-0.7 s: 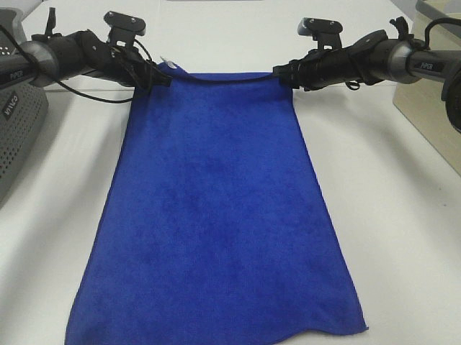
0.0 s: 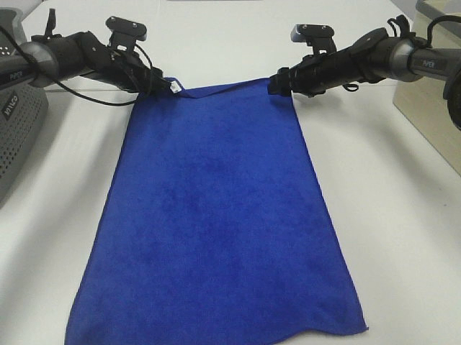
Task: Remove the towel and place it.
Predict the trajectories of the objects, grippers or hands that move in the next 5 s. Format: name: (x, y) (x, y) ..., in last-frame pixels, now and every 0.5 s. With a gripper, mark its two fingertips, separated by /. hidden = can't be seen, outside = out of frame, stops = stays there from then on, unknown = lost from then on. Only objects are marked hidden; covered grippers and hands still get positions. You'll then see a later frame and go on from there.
left gripper: (170, 91)/(171, 86) (146, 72)/(153, 64) (139, 66)/(148, 58) (155, 83)/(162, 78) (156, 86)/(163, 80) (156, 95)/(163, 89) (128, 76)/(146, 71) (98, 55)/(129, 52) outside outside outside
right gripper: (270, 83)/(270, 91) (276, 77)/(295, 80) (280, 76)/(311, 77) (282, 83)/(312, 86) (282, 84)/(313, 87) (282, 85)/(313, 87) (291, 65)/(324, 67) (300, 44)/(335, 46) outside outside outside

